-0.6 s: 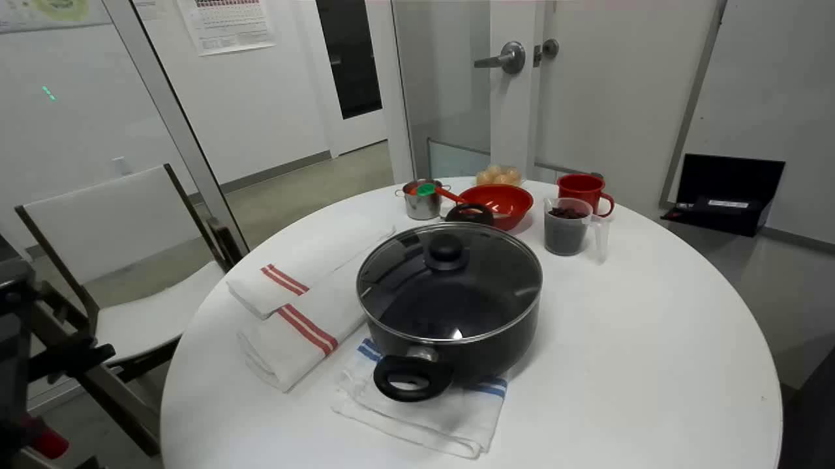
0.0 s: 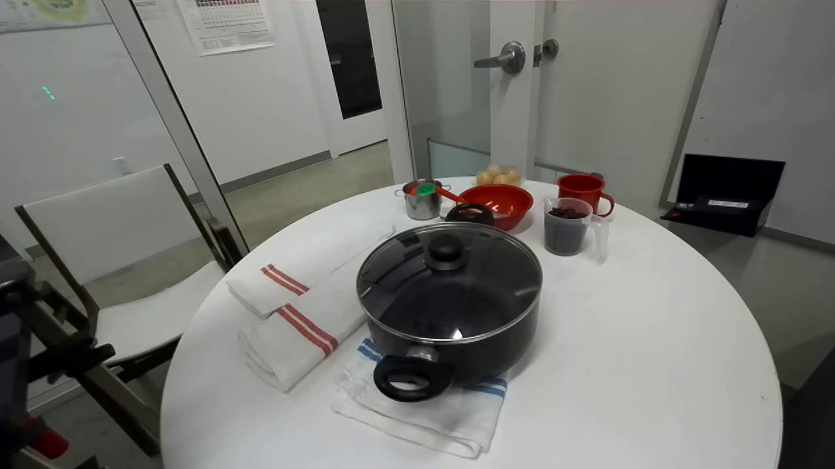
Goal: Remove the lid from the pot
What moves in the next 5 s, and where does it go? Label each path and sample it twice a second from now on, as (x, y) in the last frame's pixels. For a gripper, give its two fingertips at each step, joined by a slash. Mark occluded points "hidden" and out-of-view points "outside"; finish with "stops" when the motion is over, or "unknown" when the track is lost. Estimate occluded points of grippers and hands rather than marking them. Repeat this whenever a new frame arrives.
gripper: outside outside outside outside (442, 105)/(379, 103) (484, 188)/(426, 179) (475, 227)/(422, 211) (467, 250)/(416, 230) (472, 262)/(422, 242) (463, 259)/(436, 248) (463, 258)/(437, 247)

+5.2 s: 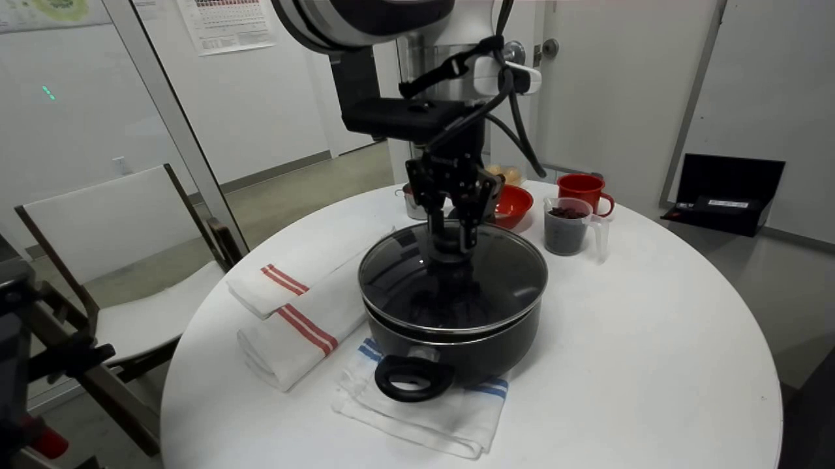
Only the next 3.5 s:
glass lid with black knob: (453, 275) (454, 228) (419, 193) (392, 204) (365, 215) (346, 229) (349, 249) (356, 262)
gripper: (465, 252)/(439, 242) (466, 200)/(438, 193) (429, 166)/(403, 164) (383, 168)/(360, 168) (361, 186)/(339, 186) (355, 209)/(334, 210) (358, 227)/(337, 227) (366, 249)/(345, 248)

